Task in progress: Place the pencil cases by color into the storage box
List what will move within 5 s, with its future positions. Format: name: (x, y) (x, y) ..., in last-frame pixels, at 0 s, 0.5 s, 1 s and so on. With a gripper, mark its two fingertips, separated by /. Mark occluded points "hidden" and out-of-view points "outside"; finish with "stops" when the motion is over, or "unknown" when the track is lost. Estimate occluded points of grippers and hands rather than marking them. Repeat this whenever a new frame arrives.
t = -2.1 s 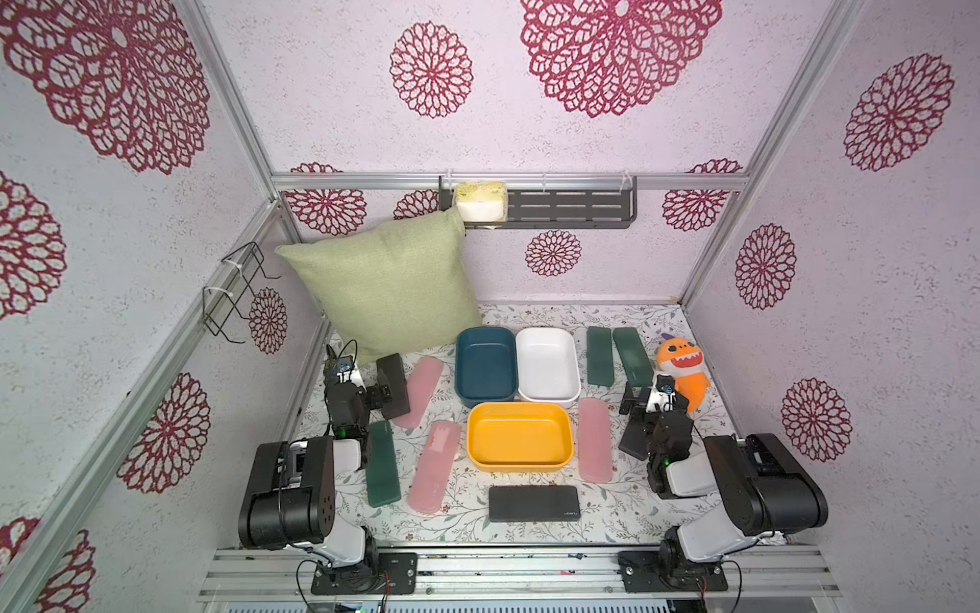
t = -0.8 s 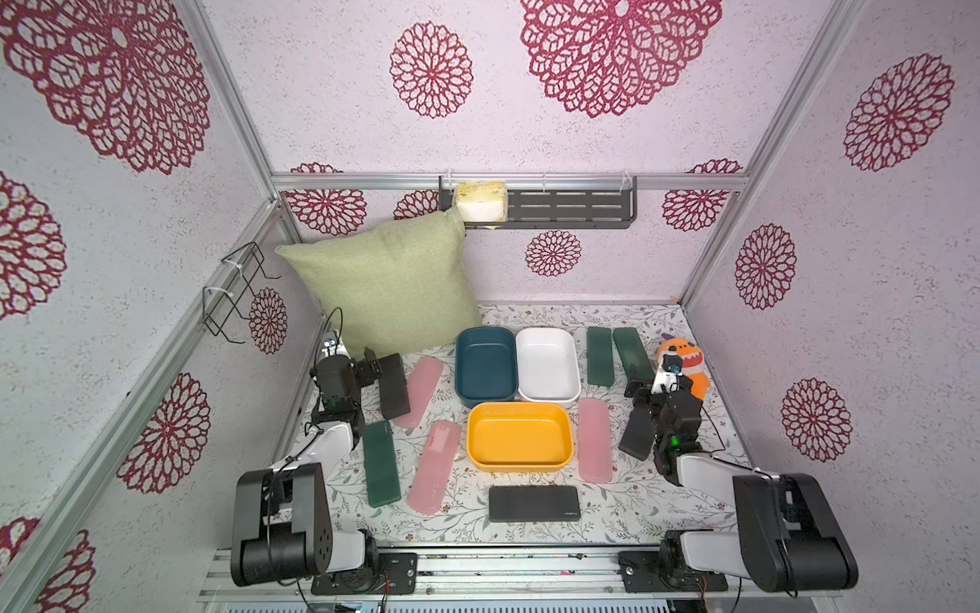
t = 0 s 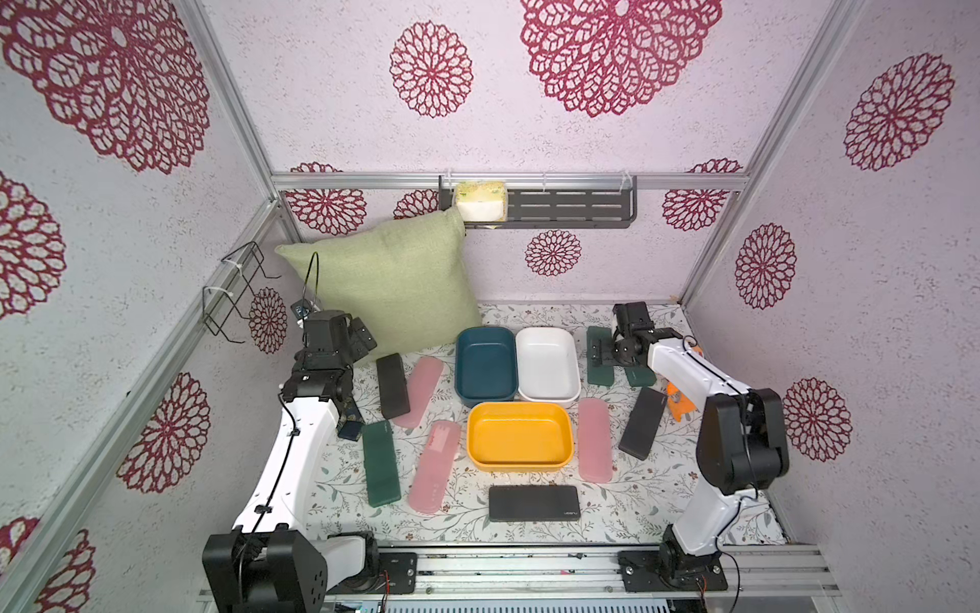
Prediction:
dark green pencil case: (599, 356) (599, 356) (599, 356) (599, 356) (599, 355) (599, 354) (597, 349) (582, 332) (547, 352) (542, 362) (537, 368)
robot's left gripper: (320, 351)/(357, 328) (328, 362)/(364, 340) (330, 364)/(366, 342) (331, 364)/(367, 343) (330, 365)/(367, 344) (332, 366)/(368, 346) (336, 363)/(373, 343) (342, 360)/(379, 341) (349, 362)/(385, 342) stops
robot's right gripper: (595, 355)/(629, 355) (583, 348)/(614, 349) (584, 350)/(614, 351) (587, 351)/(617, 353) (586, 351)/(612, 354) (588, 348)/(610, 351) (588, 344)/(611, 347) (565, 325)/(590, 326) (533, 345)/(556, 346) (528, 354)/(551, 356) (523, 365)/(546, 366)

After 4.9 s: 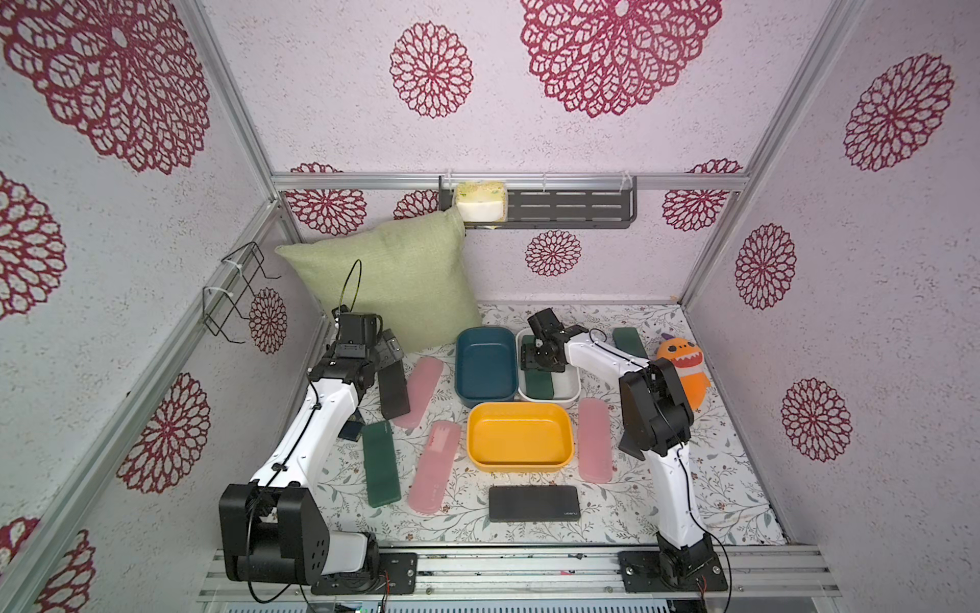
robot's left gripper: (354, 361)/(389, 342) (354, 362)/(390, 343) (355, 363)/(390, 345) (355, 366)/(391, 349) (364, 381)/(398, 362) (376, 389)/(407, 370) (375, 395)/(406, 377) (377, 398)/(406, 381) (377, 400)/(406, 383) (378, 398)/(402, 385) (375, 389)/(402, 377)
robot's right gripper: (523, 362)/(546, 363) (522, 365)/(545, 366) (519, 365)/(547, 366) (522, 361)/(552, 362) (529, 347)/(560, 347) (539, 354)/(571, 355) stops

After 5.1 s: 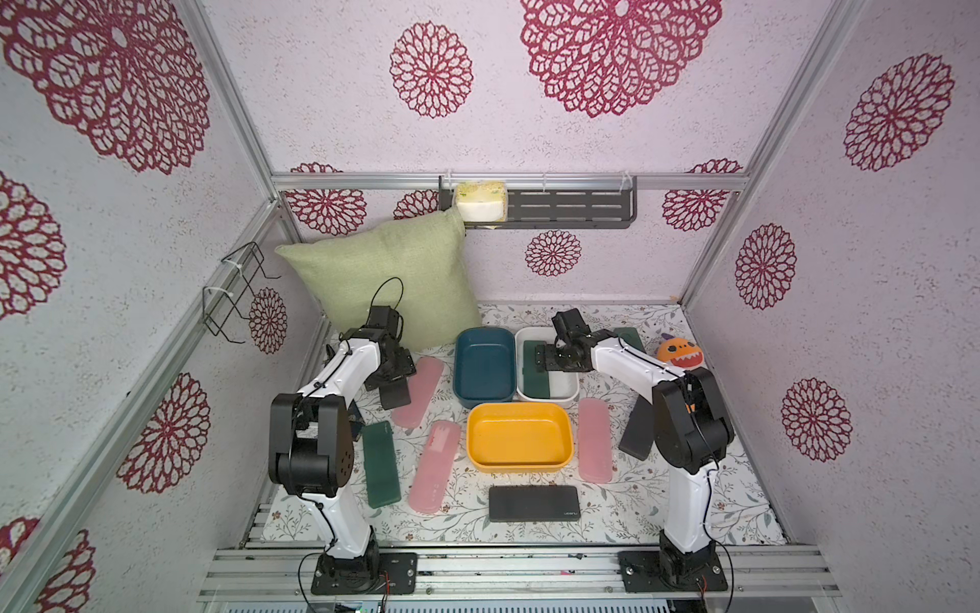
black pencil case: (390, 375) (436, 351) (472, 346) (482, 350) (484, 355) (487, 362) (491, 368) stops
robot's left gripper: (379, 383)/(407, 372) (424, 356)/(453, 349) (462, 353)/(488, 347) (474, 357)/(499, 350) (477, 362)/(501, 355) (481, 368)/(505, 360) stops
robot's right gripper: (538, 361)/(569, 361) (549, 355)/(581, 356) (562, 353)/(594, 355) (569, 357)/(602, 360) stops

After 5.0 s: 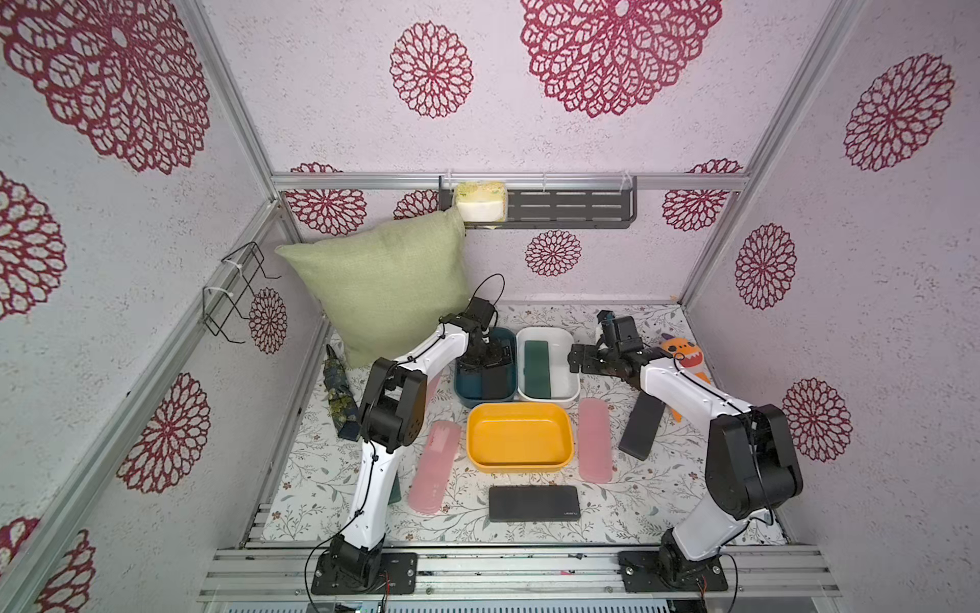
dark green pencil case: (632, 356) (632, 356) (632, 356) (632, 356) (632, 356) (633, 356) (632, 351) (625, 336) (602, 319) (581, 332) (564, 343)
robot's left gripper: (480, 371)/(511, 362) (478, 357)/(509, 349) (476, 344)/(509, 337) (475, 340)/(507, 333) (473, 339)/(506, 332) (473, 339)/(506, 332) (472, 339)/(505, 332) (462, 339)/(495, 332) (448, 342)/(481, 334) stops
robot's right gripper: (570, 357)/(603, 360) (603, 365)/(640, 369) (627, 365)/(664, 370) (627, 362)/(661, 362) (624, 363)/(656, 363) (623, 364)/(652, 365) (623, 362)/(646, 362) (614, 345)/(638, 345) (590, 328)/(615, 327) (559, 348)/(584, 350) (550, 352)/(575, 355)

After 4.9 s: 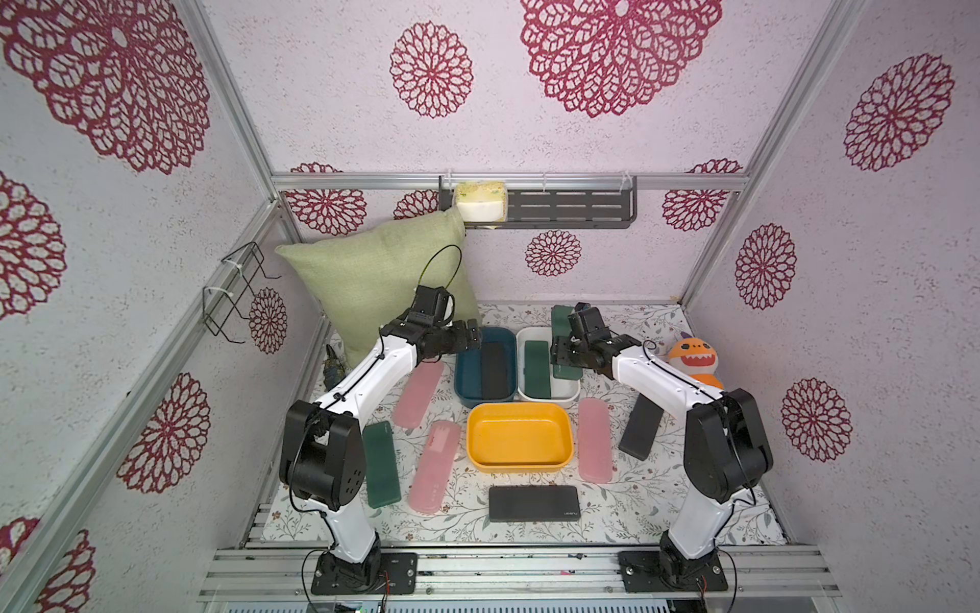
dark green pencil case: (565, 342) (558, 349) (555, 354) stops
robot's right gripper: (552, 349)/(577, 352) (545, 356)/(569, 358) (542, 362)/(566, 363) (540, 361)/(564, 362) (539, 360)/(563, 361) (539, 360)/(563, 361) (538, 364)/(566, 365) stops

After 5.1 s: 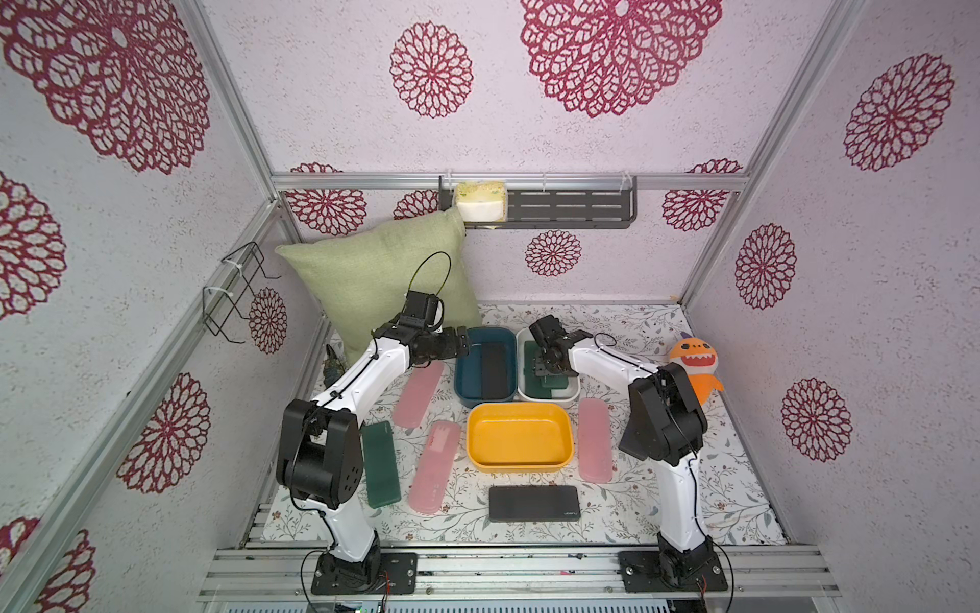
robot's left gripper: (436, 351)/(469, 343) (437, 352)/(470, 345) (437, 352)/(469, 345) (436, 353)/(468, 346) (435, 353)/(468, 346) (433, 354)/(466, 347) (404, 369)/(438, 360) (407, 382)/(440, 377) stops
robot's right gripper: (539, 367)/(563, 367) (539, 365)/(563, 365) (538, 369)/(562, 368) (539, 374)/(563, 373) (536, 371)/(565, 369) (537, 370)/(567, 368) (527, 335)/(559, 331) (523, 349)/(555, 342) stops

